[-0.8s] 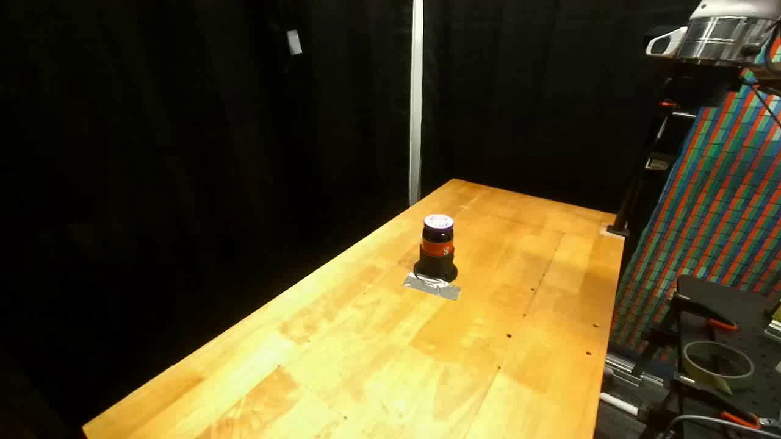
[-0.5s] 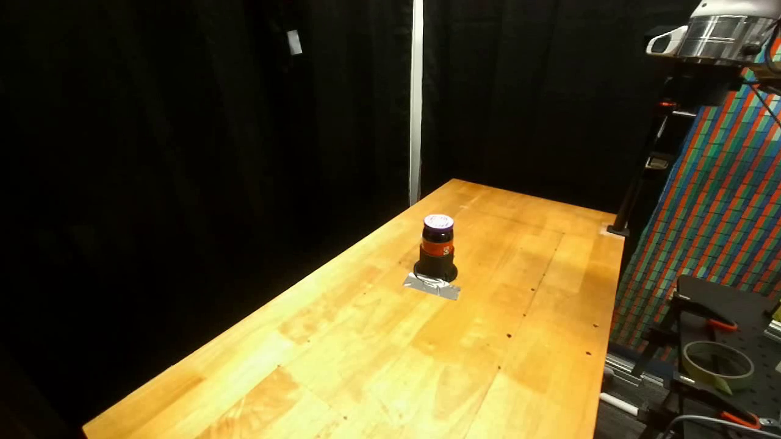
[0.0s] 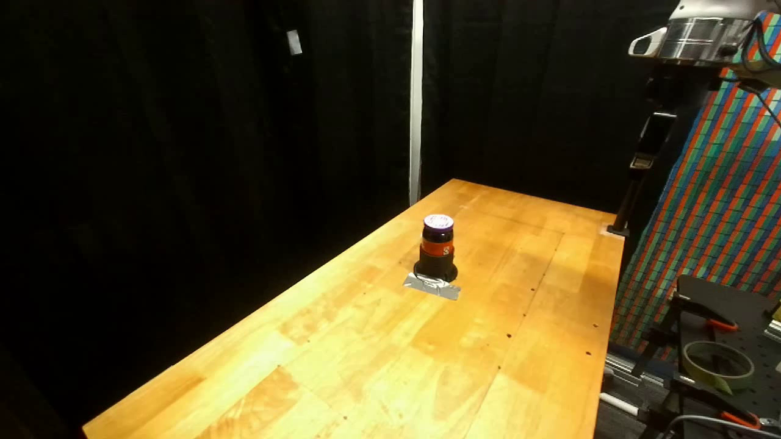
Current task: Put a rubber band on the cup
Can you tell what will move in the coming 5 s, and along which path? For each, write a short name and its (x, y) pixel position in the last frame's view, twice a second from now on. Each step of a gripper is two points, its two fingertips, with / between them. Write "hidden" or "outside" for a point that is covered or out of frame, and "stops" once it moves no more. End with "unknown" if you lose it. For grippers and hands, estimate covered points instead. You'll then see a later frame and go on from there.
thin rubber band: (638, 171) (551, 177) (471, 188) (439, 198) (427, 209) (425, 218) (428, 221) (432, 223) (437, 227) (442, 229) (445, 232)
gripper: (637, 167)/(632, 180) (557, 167)/(548, 180) (481, 185)/(467, 198) (448, 195)/(433, 209) (437, 204)/(422, 218) (434, 213)/(420, 228) (432, 218)/(419, 233) (440, 221)/(427, 237) (449, 227)/(438, 243) (458, 226)/(447, 243) (470, 235)/(461, 249)

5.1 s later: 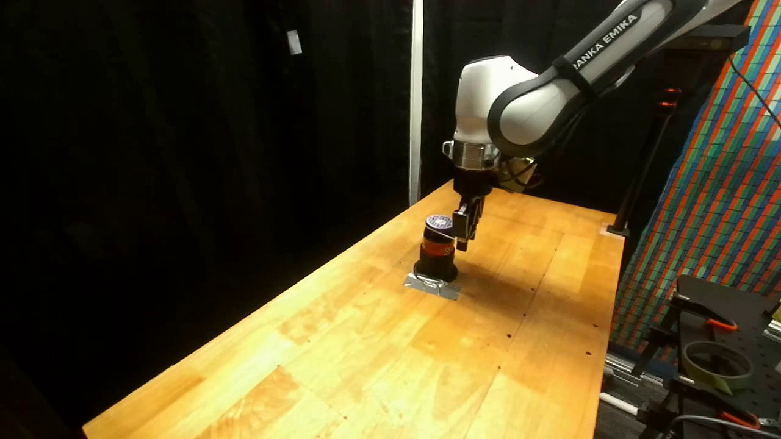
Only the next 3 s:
gripper: (470, 238)/(462, 249) (467, 247)/(466, 249) (467, 237)/(465, 241) (466, 231)/(465, 235) (468, 229)/(467, 234) (461, 221)/(460, 226) (463, 226)/(462, 231)

